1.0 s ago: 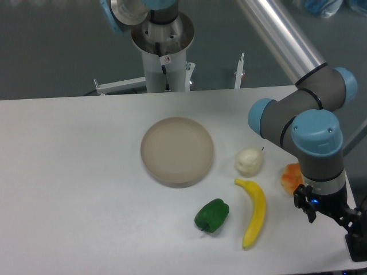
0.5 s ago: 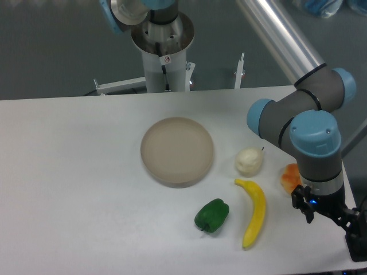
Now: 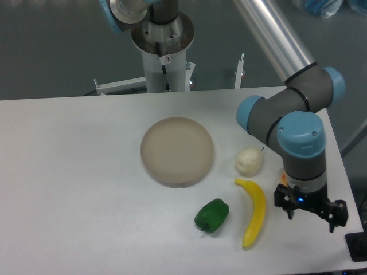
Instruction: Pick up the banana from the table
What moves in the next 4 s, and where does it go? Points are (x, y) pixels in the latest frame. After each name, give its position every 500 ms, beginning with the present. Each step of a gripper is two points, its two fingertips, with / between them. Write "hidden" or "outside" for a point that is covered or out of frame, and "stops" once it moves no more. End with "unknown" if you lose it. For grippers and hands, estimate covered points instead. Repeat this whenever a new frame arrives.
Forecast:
yellow banana: (256, 213) (256, 213) (256, 213) (256, 213) (257, 213) (257, 213) (266, 218) (281, 223) (286, 215)
gripper: (333, 229)/(294, 217) (298, 220)/(262, 214) (293, 216)/(260, 211) (280, 212)/(248, 206) (277, 208)/(246, 203) (266, 209)/(256, 208) (273, 213)/(266, 212) (291, 222)/(283, 221) (296, 210)/(286, 207)

